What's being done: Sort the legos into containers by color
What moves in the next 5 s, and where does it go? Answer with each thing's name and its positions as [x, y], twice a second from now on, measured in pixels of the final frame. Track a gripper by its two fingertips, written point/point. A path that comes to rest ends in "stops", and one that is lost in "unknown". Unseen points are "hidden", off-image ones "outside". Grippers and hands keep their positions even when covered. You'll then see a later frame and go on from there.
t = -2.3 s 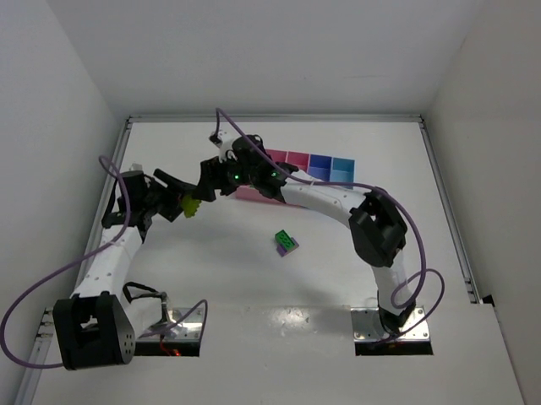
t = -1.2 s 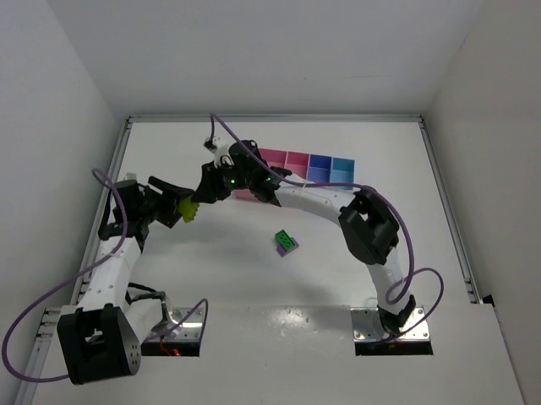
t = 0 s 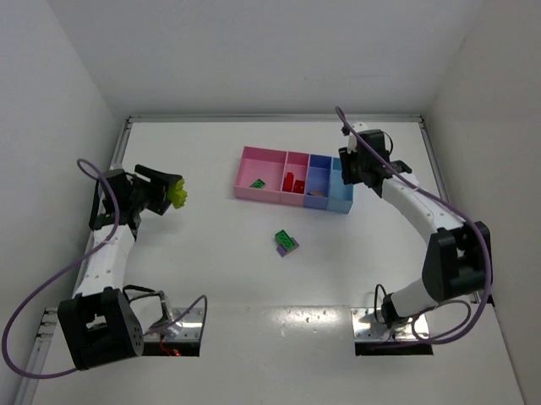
rounded lime brick: [178, 200] [179, 201] [181, 200] [183, 198] [183, 197] [183, 197] [192, 200] [206, 205] [290, 172] [331, 175] [340, 187]
long lime brick: [176, 191] [177, 192] [178, 191] [180, 188] [179, 187] [179, 187] [181, 186] [182, 183] [192, 183] [216, 177] hidden
robot's left gripper: [175, 195]/[180, 177] [176, 196]/[181, 178] [178, 195]/[183, 177] [182, 193]/[185, 175] [183, 189]/[185, 171] [184, 188]/[185, 170] [186, 192]/[187, 173] [186, 191]/[188, 173] [188, 187]/[194, 172] [211, 176]/[225, 178] [223, 191]/[236, 205]
robot's right gripper: [345, 175]/[354, 172] [331, 187]/[350, 183] [264, 198]/[275, 185] [206, 190]/[220, 180] [178, 203]/[195, 190] [181, 203]/[196, 192] [185, 195]/[190, 190] [198, 201]/[203, 197] [283, 166]/[290, 163] [327, 169]/[334, 167] [339, 182]/[347, 180]

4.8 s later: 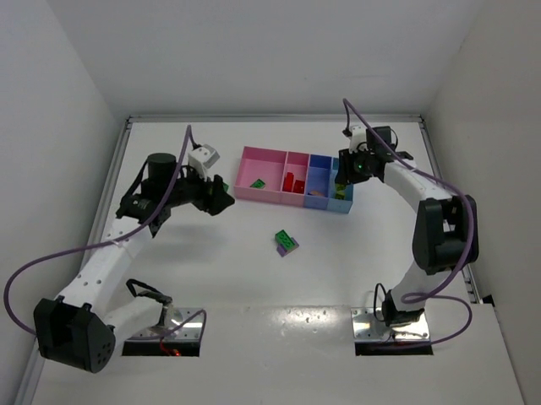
small green square brick: [225, 187] [238, 224] hidden hidden hidden hidden hidden hidden hidden [264, 189] [276, 171]
robot's left gripper: [220, 188]/[234, 200] [232, 218]/[241, 238] [228, 212]/[238, 233] [235, 212]/[246, 232] [244, 211]/[255, 231] [246, 213]/[257, 233] [249, 210]/[260, 230] [250, 210]/[261, 230] [249, 210]/[260, 230] [247, 215]/[258, 235] [220, 205]/[237, 218]
robot's right gripper: [337, 180]/[345, 179] [338, 188]/[346, 186] [327, 184]/[343, 182] [282, 201]/[291, 196] [261, 211]/[269, 204] [249, 213]/[258, 204] [246, 214]/[256, 205] [245, 216]/[254, 209] [247, 215]/[251, 212] [257, 199]/[261, 195] [275, 175]/[281, 172]

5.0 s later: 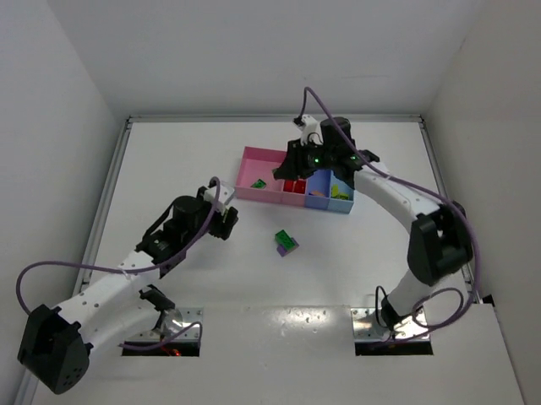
robot's left gripper: [220, 205]/[237, 218] [209, 191]/[229, 198] [218, 187]/[236, 192] [256, 171]/[273, 181] [307, 165]/[321, 178] [332, 168]/[345, 180] [338, 171]/[350, 183] [339, 167]/[355, 183] [319, 173]/[333, 191] [272, 211]/[270, 236] [285, 228]/[275, 247]
robot's right gripper: [275, 175]/[281, 172] [260, 165]/[267, 163] [261, 169]/[276, 166] [361, 123]/[383, 124] [387, 163]/[410, 167] [397, 169]/[418, 176] [395, 170]/[415, 178] [395, 171]/[415, 178] [388, 170]/[407, 177] [379, 176]/[395, 181] [377, 177]/[394, 182]

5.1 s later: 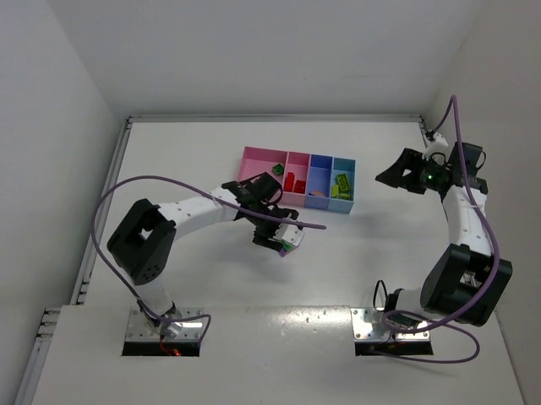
long green plate: [285, 240] [285, 240] [285, 240] [286, 240] [290, 238] [285, 208] [276, 196] [276, 207] [277, 203] [270, 185] [270, 184]
purple lego piece: [287, 247] [287, 247] [287, 247] [288, 246] [292, 245] [294, 210] [284, 196] [286, 208] [285, 202] [277, 184] [276, 183]
green cube brick: hidden hidden hidden hidden hidden [283, 215] [274, 203] [273, 214] [275, 211] [268, 195] [267, 194]
robot's left gripper: [287, 229]/[277, 248] [295, 231]/[284, 248] [292, 234]/[282, 248] [291, 234]/[284, 246] [292, 235]/[289, 244] [285, 195]/[288, 200] [274, 190]/[279, 195] [277, 201]/[280, 207] [280, 199]/[280, 202] [272, 181]/[271, 184] [271, 181]/[270, 183]
robot's right gripper: [377, 178]/[394, 182] [377, 178]/[394, 183] [376, 181]/[392, 186] [376, 181]/[392, 186] [362, 180]/[376, 183] [315, 196]/[324, 193] [293, 195]/[305, 187] [288, 204]/[297, 196] [288, 208]/[296, 193] [278, 195]/[283, 188] [275, 187]/[278, 184]

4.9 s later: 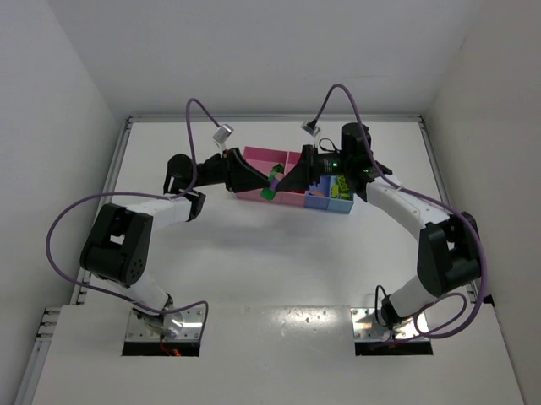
long green plate: [270, 184] [270, 185] [267, 188] [243, 175] [234, 171] [232, 171] [233, 171] [236, 172] [246, 178] [252, 183] [234, 171]
purple lego piece: [276, 183] [276, 185] [273, 188] [290, 188] [306, 175] hidden hidden [319, 186] stops
green cube brick: [267, 194] [268, 196] [265, 198] [245, 184] [237, 179] [236, 179] [236, 178] [239, 179] [248, 187] [252, 191] [265, 194]
robot's left gripper: [271, 180]/[270, 182] [271, 182]/[270, 184] [269, 182]/[268, 185] [240, 169]/[240, 170] [231, 165]/[233, 167] [231, 166]/[234, 168] [232, 167]/[234, 169] [234, 166]/[235, 167] [248, 175]/[248, 176] [253, 180]/[254, 181] [241, 172]/[242, 173]
robot's right gripper: [275, 187]/[278, 184] [272, 187]/[274, 183] [272, 189]/[274, 184] [287, 193]/[289, 184] [303, 173]/[318, 168] [309, 172]/[326, 167] [308, 173]/[330, 165] [275, 174]/[283, 165] [256, 195]/[259, 189] [252, 196]/[253, 192] [258, 198]/[259, 196]

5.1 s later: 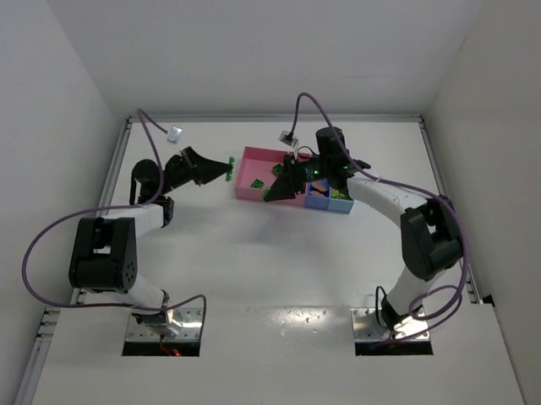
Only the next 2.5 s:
long green plate: [230, 169] [220, 163] [224, 173] [261, 172] [269, 180] [270, 179]
green cube brick: [268, 194] [276, 172] [269, 176] [267, 185] stops
robot's left gripper: [231, 166]/[232, 166] [218, 160]/[224, 161] [222, 171]/[227, 172] [260, 169]/[265, 172] [257, 165]/[275, 171] [211, 135]/[236, 147]
robot's right gripper: [265, 197]/[266, 194] [277, 174]/[283, 171] [262, 177]/[279, 168] [282, 159]/[304, 149] [328, 161]/[354, 155] [353, 167]/[379, 163]

